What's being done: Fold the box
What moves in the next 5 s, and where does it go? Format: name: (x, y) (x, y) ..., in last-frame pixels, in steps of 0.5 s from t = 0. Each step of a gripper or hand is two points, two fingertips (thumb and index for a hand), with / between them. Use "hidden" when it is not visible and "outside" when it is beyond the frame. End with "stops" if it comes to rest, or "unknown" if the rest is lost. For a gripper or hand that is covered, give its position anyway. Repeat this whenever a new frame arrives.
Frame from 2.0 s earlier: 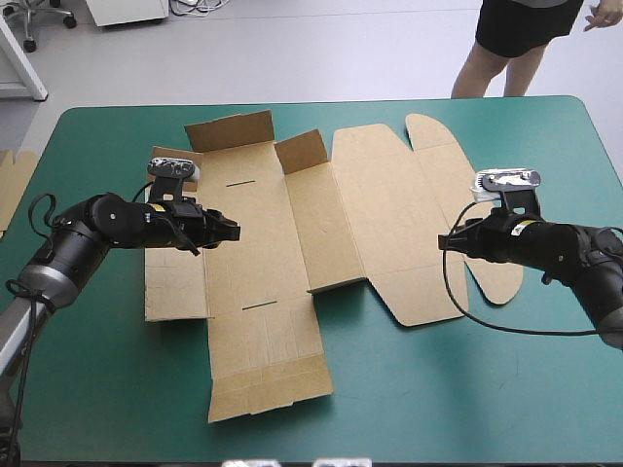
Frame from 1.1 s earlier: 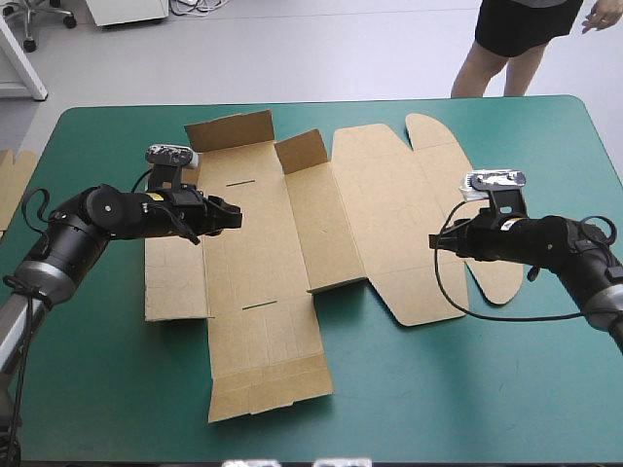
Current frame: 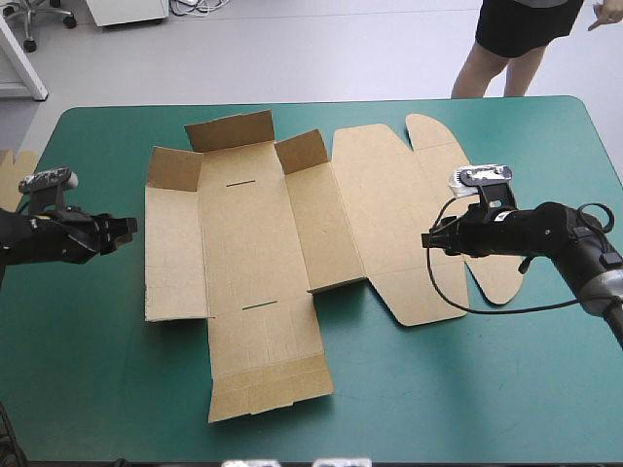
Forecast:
brown cardboard box: (317, 243) (317, 243) (317, 243) (317, 243) (317, 243) (316, 244) (315, 252) (315, 277) (310, 281) (303, 279) (297, 278)
left gripper: (123, 224)/(127, 239) (139, 288)/(136, 300) (151, 280)/(148, 292) (164, 270)/(159, 283) (177, 260)/(171, 274) (180, 258)/(174, 269) (180, 253)/(175, 261) (181, 233)/(175, 238) (190, 210)/(184, 211) (205, 181)/(201, 178) (221, 159)/(218, 152)
right gripper: (442, 225)/(447, 252) (439, 229)/(443, 257) (438, 231)/(442, 258) (438, 232)/(442, 259) (437, 233)/(441, 261) (437, 233)/(441, 261) (438, 232)/(442, 259) (446, 220)/(453, 250) (462, 217)/(468, 247) (467, 215)/(471, 246) (473, 213)/(476, 245)
human hand: (595, 8)/(588, 29) (593, 17)/(585, 32) stops

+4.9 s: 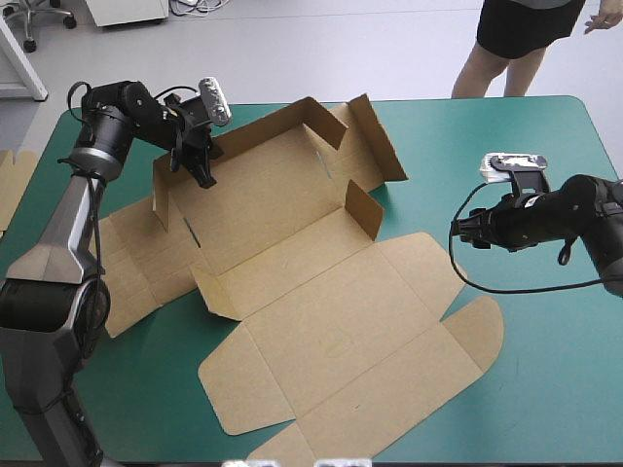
brown cardboard box: (297, 278) (300, 278) (303, 278) (306, 280) (307, 288) (306, 285) (301, 280) stops
left gripper: (218, 158)/(215, 151) (237, 164)/(235, 157) (256, 171)/(256, 163) (274, 179)/(274, 171) (286, 193)/(286, 186) (291, 185)/(291, 178) (282, 177)/(282, 170) stops
right gripper: (471, 213)/(474, 245) (481, 211)/(485, 244) (491, 210)/(495, 244) (500, 203)/(503, 238) (501, 180)/(502, 215) (500, 179)/(502, 214) (508, 170)/(510, 206) (505, 132)/(505, 163) (480, 110)/(479, 133) (439, 128)/(437, 145) (433, 134)/(426, 147)

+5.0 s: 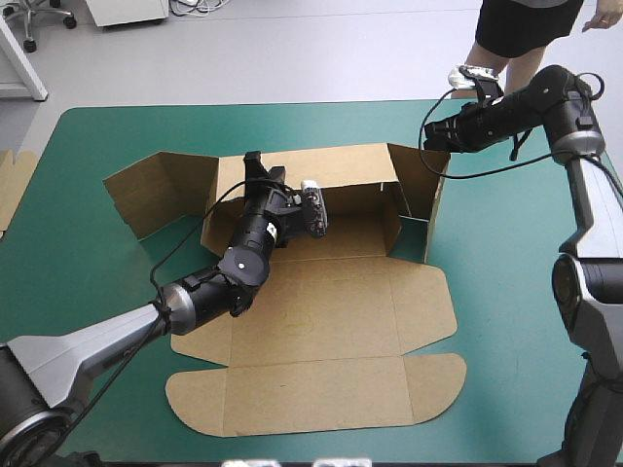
right gripper: (432, 134)/(425, 147) (429, 156)/(424, 163) (424, 183)/(421, 189) (398, 205)/(397, 212) (387, 211)/(387, 219) (380, 206)/(381, 215) (372, 204)/(372, 219) (364, 203)/(365, 224) (355, 203)/(363, 222) (358, 200)/(362, 219) (364, 195)/(360, 214)

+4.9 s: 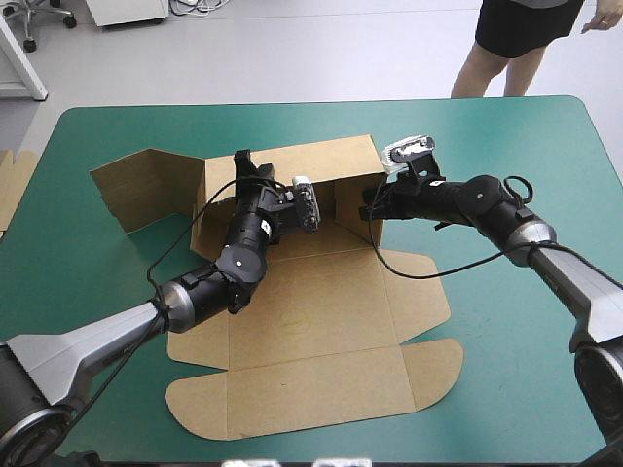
brown cardboard box: (289, 278) (289, 276) (292, 279) (298, 289) (299, 286) (314, 285) (324, 284) (333, 289) (348, 286) (361, 281) (367, 295)
left gripper: (268, 172)/(268, 164) (268, 176)/(267, 163) (280, 183)/(275, 161) (308, 195)/(297, 161) (322, 193)/(301, 165) (189, 133)/(203, 120) (75, 121)/(100, 126) (36, 148)/(50, 164) (50, 177)/(58, 195) (66, 203)/(71, 221) (67, 202)/(72, 220)
right gripper: (363, 196)/(360, 214) (366, 191)/(358, 212) (369, 190)/(357, 209) (372, 195)/(359, 207) (373, 198)/(362, 204) (382, 195)/(374, 199) (390, 193)/(383, 196) (398, 192)/(390, 195) (415, 181)/(407, 184) (434, 167)/(426, 171) (440, 173)/(434, 184)

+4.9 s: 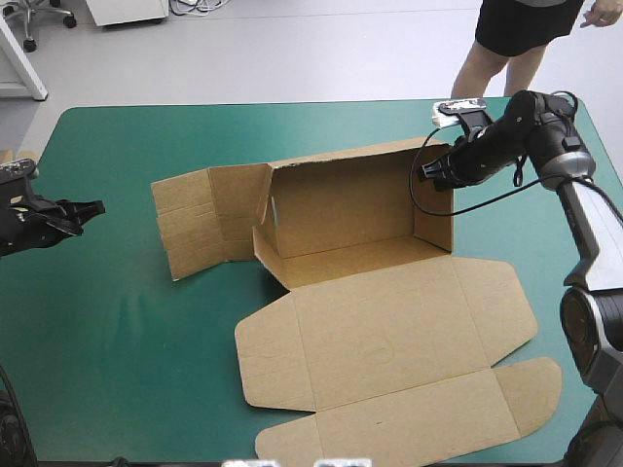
brown cardboard box: (367, 296) (369, 290) (369, 290) (369, 290) (369, 290) (372, 277) stops
right gripper: (442, 175)/(435, 185) (429, 164)/(426, 180) (423, 170)/(421, 186) (443, 198)/(446, 225) (435, 197)/(435, 221) (442, 183)/(430, 187) (446, 189)/(437, 195) (440, 183)/(430, 193) (432, 159)/(425, 176) (422, 157)/(417, 174) (430, 174)/(418, 185)
human hand: (585, 14)/(580, 27) (584, 12)/(580, 32) (583, 15)/(577, 30) (581, 18)/(580, 31) (579, 8)/(576, 28) (583, 10)/(590, 18) stops

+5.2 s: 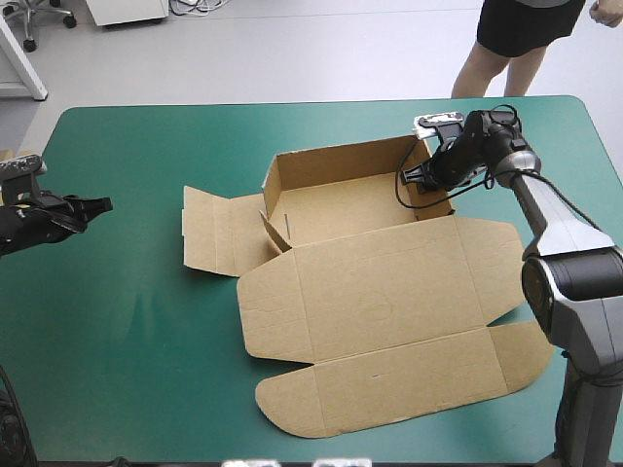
brown cardboard box: (373, 278) (363, 271) (378, 250) (383, 260) (386, 266) (385, 263) (384, 263) (385, 259) (393, 245) (400, 216) (373, 187)
left gripper: (74, 198)/(79, 216) (74, 198)/(79, 216) (74, 198)/(79, 216) (75, 198)/(79, 216) (75, 198)/(80, 216) (78, 198)/(83, 216) (85, 198)/(89, 216) (85, 199)/(89, 216) (86, 199)/(90, 217) (88, 206)/(94, 224) (102, 219)/(112, 239)
right gripper: (434, 183)/(420, 190) (433, 185)/(421, 190) (444, 161)/(434, 164) (452, 171)/(441, 174) (459, 178)/(443, 182) (454, 170)/(434, 179) (454, 177)/(432, 183) (459, 175)/(449, 176) (476, 164)/(467, 166) (488, 128)/(479, 130) (489, 96)/(480, 98)

